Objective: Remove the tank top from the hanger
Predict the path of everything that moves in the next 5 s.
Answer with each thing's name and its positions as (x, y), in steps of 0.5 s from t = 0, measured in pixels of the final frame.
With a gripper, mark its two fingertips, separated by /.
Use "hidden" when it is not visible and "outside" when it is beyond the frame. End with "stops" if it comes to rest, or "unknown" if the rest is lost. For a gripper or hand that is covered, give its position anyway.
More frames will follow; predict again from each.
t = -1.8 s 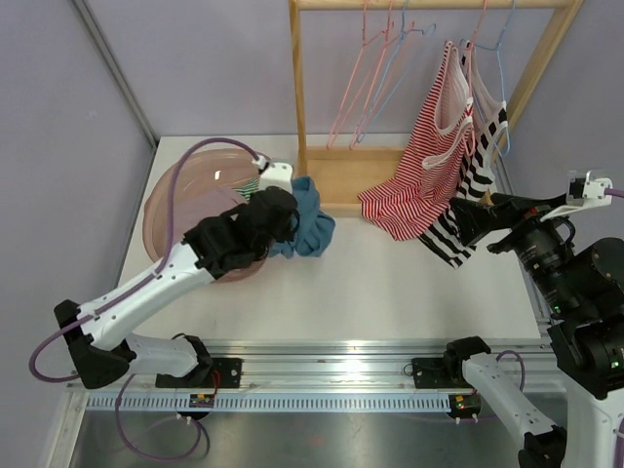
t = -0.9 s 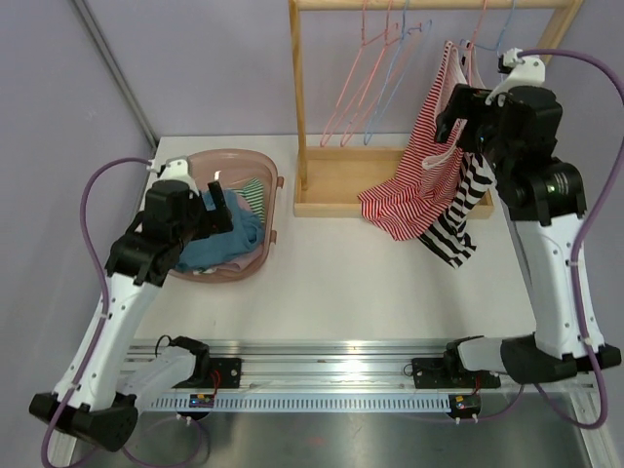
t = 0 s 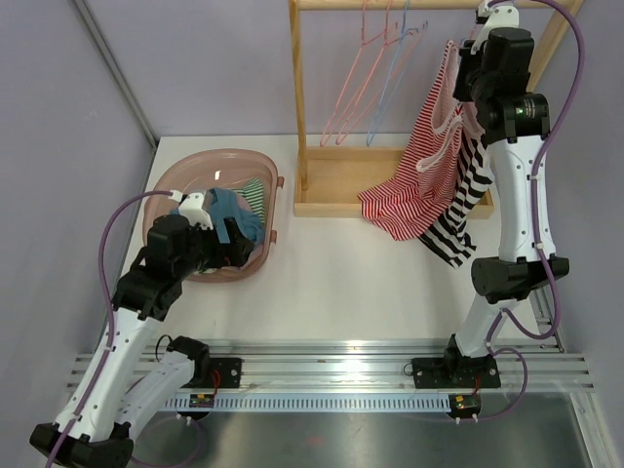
red and white striped tank top: (427, 164) (421, 164) (421, 156) (419, 185) (414, 256) (411, 298) (411, 301) (403, 294) (394, 291) (389, 304) (367, 310)
pink hanger: (465, 76) (453, 76) (457, 77) (459, 145) (449, 216) (445, 250) (446, 250) (437, 250) (425, 240) (417, 201) (447, 163)
robot's left gripper: (221, 243)/(253, 244) (224, 243)/(256, 244) (227, 239)/(258, 243) (269, 200)/(298, 219) (344, 177)/(380, 208) (345, 177)/(373, 197) (353, 186)/(369, 198) (355, 187)/(355, 187) (305, 170)/(305, 170) (337, 213)/(337, 213) (308, 235)/(308, 235)
robot's right gripper: (460, 79)/(466, 79) (454, 77)/(455, 77) (463, 62)/(463, 62) (472, 145)/(473, 145) (468, 234)/(468, 233) (458, 252)/(458, 252) (455, 246)/(455, 246) (462, 249)/(462, 249) (447, 259)/(447, 259) (442, 239)/(442, 239) (477, 182)/(477, 182)

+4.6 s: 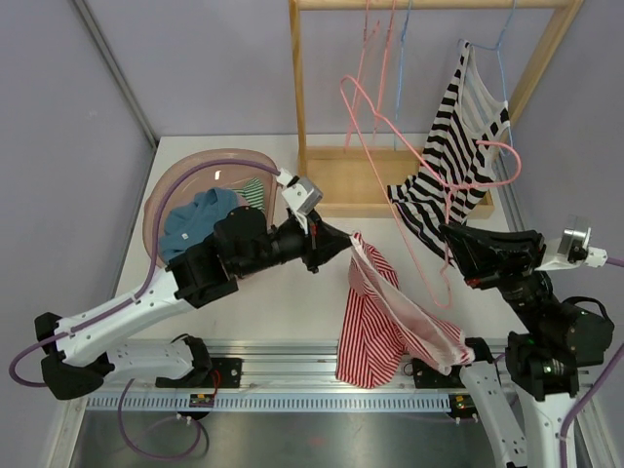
red and white striped tank top: (391, 318) (358, 307) (345, 304) (347, 308) (348, 310) (346, 308) (346, 308) (325, 267) (303, 224) (217, 190) (208, 194)
pink hanger: (425, 181) (455, 156) (454, 118) (442, 83) (433, 61) (430, 67) stops
robot's left gripper: (352, 238)/(352, 238) (287, 232)/(287, 232) (287, 220)/(291, 221) (282, 229)/(317, 241) (304, 254)/(337, 272) (325, 278)/(353, 299) (333, 299)/(356, 318) (342, 302)/(343, 302) (292, 210)/(292, 210) (192, 166)/(201, 164) (180, 174)/(220, 167)
robot's right gripper: (444, 221)/(445, 221) (485, 183)/(485, 183) (455, 107)/(456, 107) (447, 48)/(447, 48) (435, 60)/(445, 62) (437, 79)/(477, 84) (426, 196)/(454, 176) (443, 232)/(475, 205) (472, 210)/(513, 205) (490, 190)/(535, 194) (477, 143)/(521, 155)

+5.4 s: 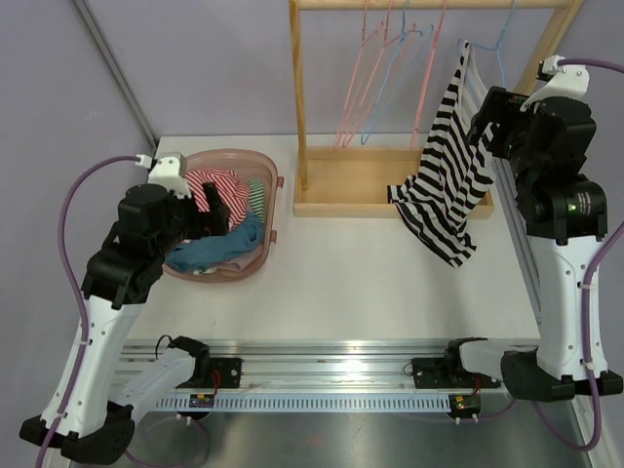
black and white striped tank top: (454, 168) (454, 168) (454, 168) (453, 166) (452, 161) (450, 187) (440, 239) (418, 265) (400, 268) (368, 254) (375, 287)
blue hanger: (492, 76) (492, 76) (492, 76) (491, 75) (490, 71) (486, 128) (466, 215) (432, 233) (429, 241) (408, 236) (403, 203)
robot's left gripper: (189, 210)/(229, 209) (206, 234)/(241, 236) (206, 236)/(241, 239) (207, 236)/(242, 239) (208, 237)/(243, 240) (214, 228)/(247, 231) (244, 172)/(278, 186) (320, 180)/(359, 207) (341, 184)/(344, 185) (284, 166)/(284, 166) (311, 204)/(311, 204)
robot's right gripper: (478, 119)/(524, 129) (485, 73)/(528, 75) (500, 76)/(526, 76) (493, 83)/(496, 83) (492, 76)/(492, 76) (498, 118)/(498, 118) (471, 220)/(471, 220) (440, 240)/(440, 240) (432, 246)/(432, 246) (418, 252)/(418, 252) (416, 239)/(416, 239)

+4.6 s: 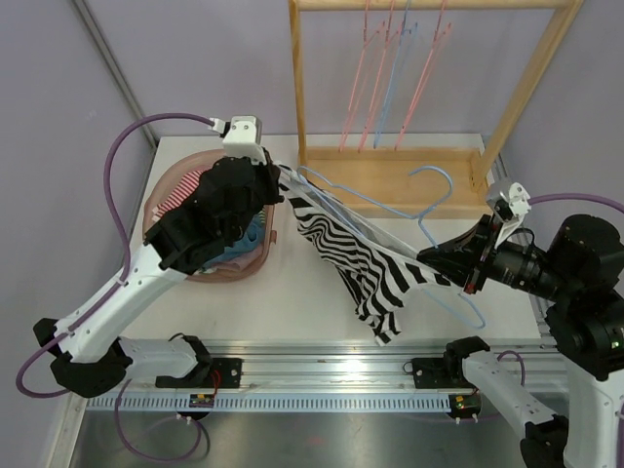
black and white striped tank top: (359, 250) (381, 302) (348, 301) (345, 302) (343, 301) (343, 301) (343, 301) (342, 296) (301, 249) (224, 197) (223, 216)
blue hanger: (402, 234) (404, 191) (510, 129) (481, 94) (476, 62) (466, 72) (462, 72) (464, 73) stops
robot's left gripper: (275, 167)/(275, 167) (341, 237)/(341, 237) (313, 247)/(313, 247) (276, 232)/(306, 239) (278, 239)/(312, 255) (310, 268)/(340, 290) (335, 290)/(362, 313) (348, 311)/(348, 311) (282, 235)/(283, 235) (200, 182)/(201, 182) (228, 221)/(228, 221)
robot's right gripper: (420, 254)/(420, 254) (409, 220)/(409, 220) (499, 166)/(499, 166) (474, 114)/(474, 114) (474, 66)/(474, 66) (457, 84)/(467, 85) (474, 122)/(517, 133) (455, 168)/(494, 167) (457, 180)/(497, 176) (453, 180)/(492, 175) (437, 189)/(471, 185)

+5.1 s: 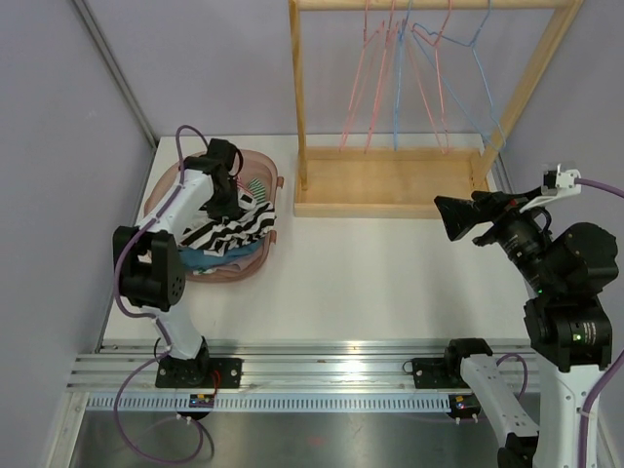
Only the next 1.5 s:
robot's left gripper: (222, 220)/(231, 220) (184, 194)/(222, 185) (137, 236)/(181, 225) (133, 267)/(176, 258)
robot's right gripper: (439, 196)/(474, 192) (444, 223)/(481, 222) (459, 246)/(500, 246) (454, 251)/(494, 253)

